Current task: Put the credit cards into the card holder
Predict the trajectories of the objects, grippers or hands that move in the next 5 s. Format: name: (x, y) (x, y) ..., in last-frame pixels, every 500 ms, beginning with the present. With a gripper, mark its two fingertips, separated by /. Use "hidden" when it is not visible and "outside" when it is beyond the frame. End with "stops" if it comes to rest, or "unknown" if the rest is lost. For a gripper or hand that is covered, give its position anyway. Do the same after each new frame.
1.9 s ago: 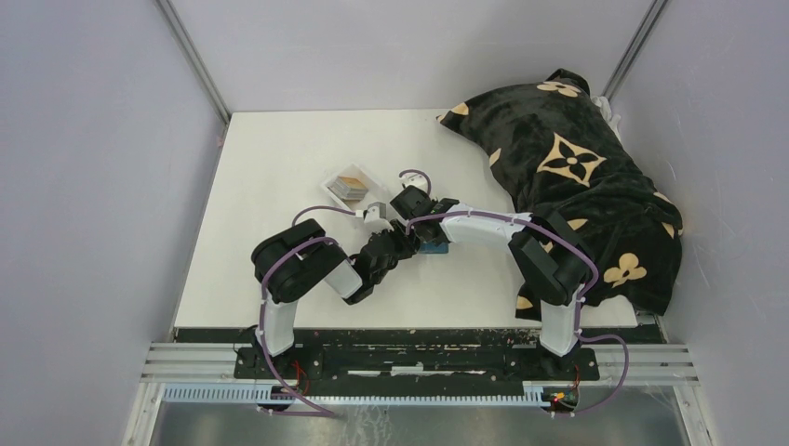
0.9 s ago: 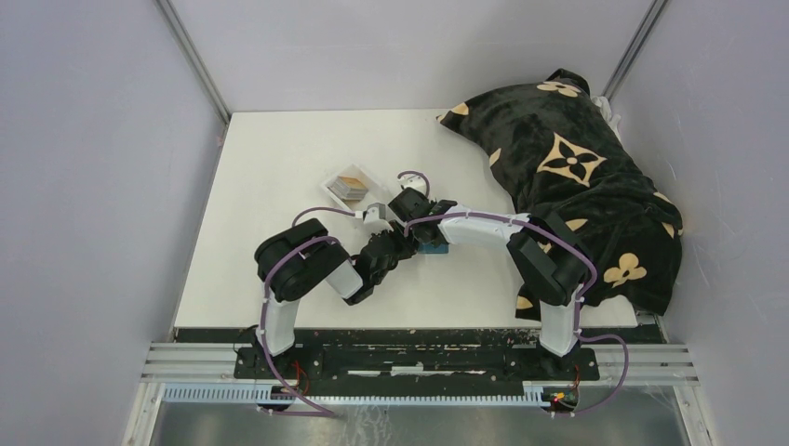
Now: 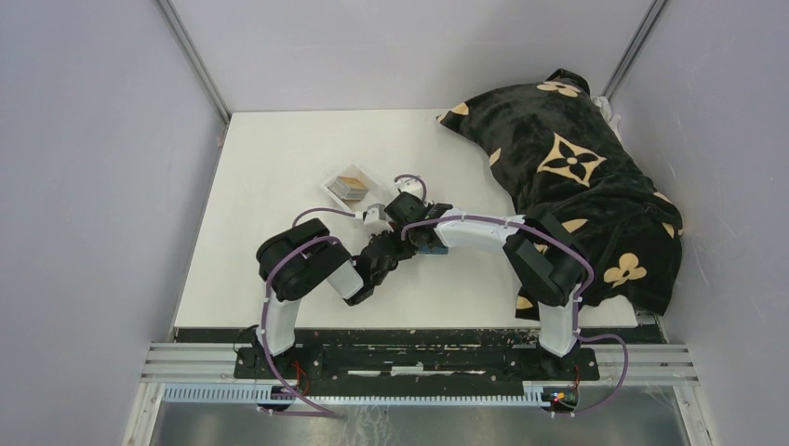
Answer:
robot's right gripper: (433, 232)/(433, 232) (430, 231)/(431, 231) (432, 232)/(432, 232) (434, 232)/(434, 232) (435, 230)/(435, 230) (436, 228)/(436, 228) (439, 229)/(439, 229) (441, 233)/(441, 233) (441, 236)/(443, 236) (441, 238)/(448, 236) (439, 231)/(448, 229)

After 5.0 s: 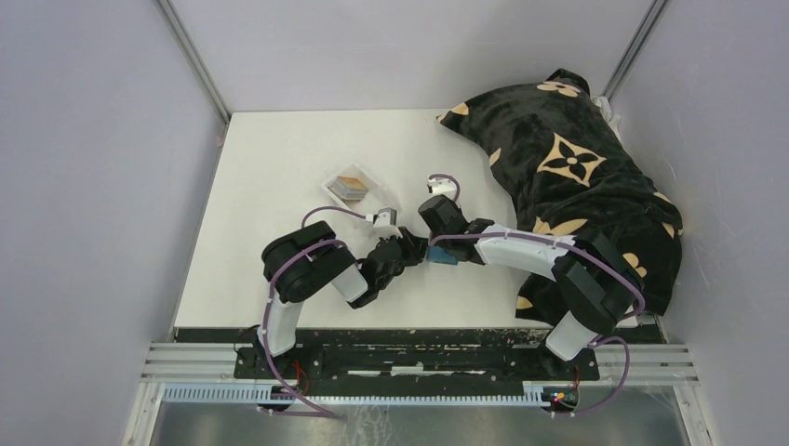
robot's right gripper: (439, 230)/(448, 228) (453, 236)/(463, 235) (462, 245)/(477, 249) (455, 239)/(468, 246) (455, 234)/(466, 242) (454, 236)/(465, 245) (450, 236)/(460, 244) (448, 236)/(458, 243) (449, 237)/(459, 244) (449, 238)/(459, 244) (454, 242)/(464, 248)

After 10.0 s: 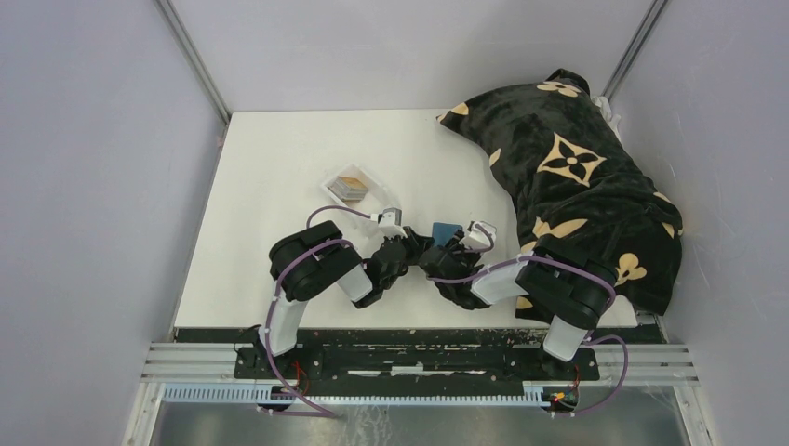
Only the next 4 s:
blue card holder: (448, 243) (445, 245) (447, 253) (448, 256) (446, 255) (435, 254) (415, 253) stops
robot's left gripper: (431, 239)/(433, 239) (428, 241)/(431, 241) (426, 230)/(431, 229) (418, 233)/(422, 233) (416, 238)/(417, 237) (403, 240)/(406, 240) (379, 235)/(384, 235) (356, 217)/(381, 213) (321, 216)/(352, 204)
robot's right gripper: (453, 243)/(463, 247) (450, 246)/(461, 251) (454, 253)/(473, 256) (465, 251)/(476, 252) (476, 268)/(476, 268) (453, 247)/(453, 247) (432, 238)/(432, 238) (431, 228)/(456, 225) (452, 218)/(486, 214)

